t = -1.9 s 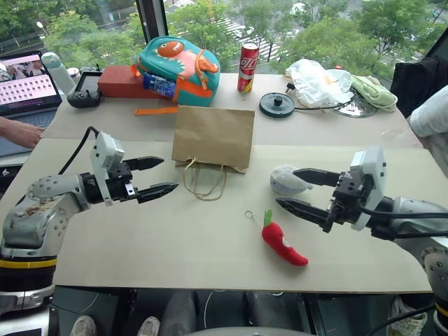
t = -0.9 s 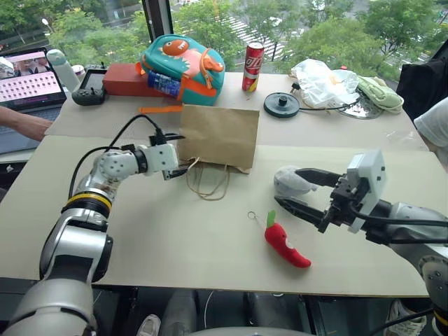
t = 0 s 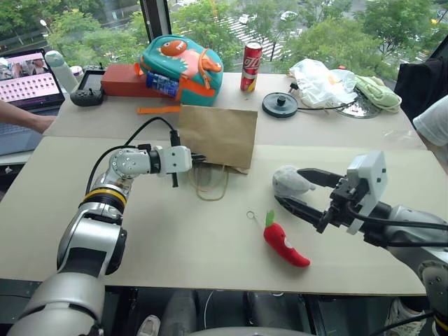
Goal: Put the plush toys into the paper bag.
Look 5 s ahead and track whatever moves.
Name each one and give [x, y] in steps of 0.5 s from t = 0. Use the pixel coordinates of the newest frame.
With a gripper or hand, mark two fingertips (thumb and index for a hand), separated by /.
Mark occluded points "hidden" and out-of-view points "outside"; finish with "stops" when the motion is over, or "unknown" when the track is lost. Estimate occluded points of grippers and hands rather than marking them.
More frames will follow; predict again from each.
brown paper bag: [216, 139] [216, 141] [218, 149] [217, 149] [219, 149] [220, 149] [221, 148] [223, 146] stops
left gripper: [206, 157]/[206, 160] [207, 159]/[206, 162] [209, 146]/[209, 149] [209, 143]/[209, 146] [212, 143]/[212, 146] [207, 119]/[208, 122] [208, 114]/[208, 117] [209, 116]/[209, 119] stops
right gripper: [297, 171]/[274, 196] [298, 169]/[274, 194] [286, 179]/[261, 198] [248, 185]/[237, 193] [237, 178]/[233, 183] [231, 182]/[229, 185] [230, 183]/[228, 186] [238, 175]/[235, 177] [290, 164]/[277, 169] [297, 173]/[275, 188] [290, 168]/[274, 179]
human hand: [56, 117]/[57, 125] [57, 115]/[57, 123] [13, 136]/[22, 143] outside outside outside outside outside outside outside outside

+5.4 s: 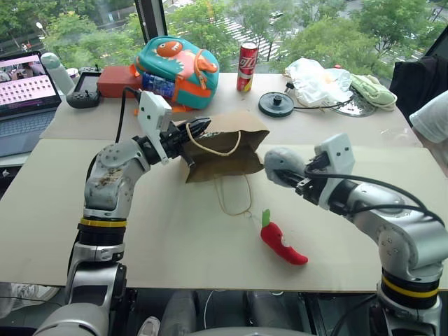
brown paper bag: [223, 146] [224, 145] [223, 143] [223, 142] [228, 145] [232, 148] [232, 148] [233, 148] [234, 148] [231, 145] [229, 144]
grey plush toy: [285, 167] [247, 161] [238, 147] [228, 143] [233, 145] [242, 149] [242, 149] [242, 149] [242, 149] hidden [233, 142]
red chili plush toy: [282, 242] [282, 242] [282, 242] [282, 242] [282, 242] [282, 242] [281, 243] [265, 215] [234, 184] [228, 157] [215, 154]
left gripper: [211, 118]/[211, 121] [213, 119]/[214, 122] [215, 120]/[215, 123] [215, 120]/[216, 123] [216, 119]/[216, 122] [216, 119]/[217, 122] [216, 120]/[217, 123] [217, 120]/[218, 123] [219, 120]/[220, 123] [222, 120]/[222, 123] [223, 120]/[223, 123]
right gripper: [284, 165]/[274, 171] [250, 158]/[240, 166] [243, 142]/[234, 149] [237, 132]/[226, 138] [266, 172]/[249, 185] [287, 217]/[269, 239] [286, 236]/[274, 250] [269, 214]/[262, 220] [237, 184]/[230, 189] [232, 154]/[225, 158] [235, 140]/[218, 150]

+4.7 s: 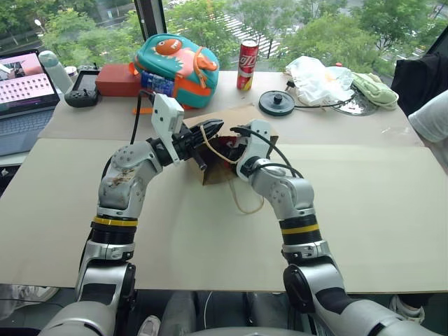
brown paper bag: [230, 144] [229, 144] [229, 144] [229, 144] [229, 143] [231, 145] [232, 153] [233, 162] stops
grey plush toy: hidden [233, 142] [233, 142] [233, 142] [234, 142] [236, 145] [239, 153] [241, 161] stops
red chili plush toy: [225, 148] [211, 155] [211, 154] [211, 154] [212, 154] [216, 156] [224, 166] [232, 176] stops
left gripper: [223, 120]/[223, 123] [223, 120]/[223, 123] [223, 120]/[223, 123] [223, 120]/[223, 123] [223, 120]/[223, 123] [224, 121]/[224, 124] [226, 124]/[227, 127] [229, 126]/[230, 129] [221, 132]/[225, 139] [202, 151]/[210, 162] [187, 168]/[198, 184]
right gripper: [230, 144]/[224, 148] [237, 143]/[217, 154] [246, 174]/[222, 181] [236, 186]/[222, 204] [235, 189]/[232, 197] [240, 180]/[235, 187] [243, 164]/[234, 174] [247, 148]/[234, 160] [254, 150]/[238, 165] [259, 176]/[251, 184] [262, 200]/[260, 203]

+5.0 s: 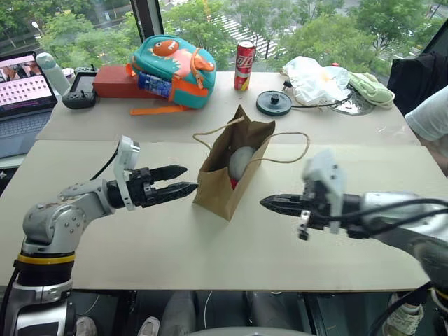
brown paper bag: [233, 165] [230, 164] [226, 164] [228, 163] [231, 162] [238, 162] [237, 160] [237, 158] [234, 156] [219, 155] [214, 196]
left gripper: [188, 169]/[199, 186] [198, 173]/[211, 197] [198, 171]/[216, 197] [205, 171]/[224, 195] [209, 172]/[227, 195] [218, 180]/[222, 183] [216, 176]/[218, 179] [216, 174]/[218, 176] [213, 173]/[214, 176] [191, 167]/[193, 170] [184, 200]/[185, 202]
right gripper: [261, 201]/[260, 203] [232, 165]/[231, 167] [222, 165]/[221, 167] [223, 164]/[222, 166] [223, 164]/[223, 166] [223, 165]/[223, 167] [223, 167]/[222, 169] [237, 182]/[236, 185] [266, 190]/[265, 192] [293, 167]/[291, 170] [301, 172]/[301, 175]

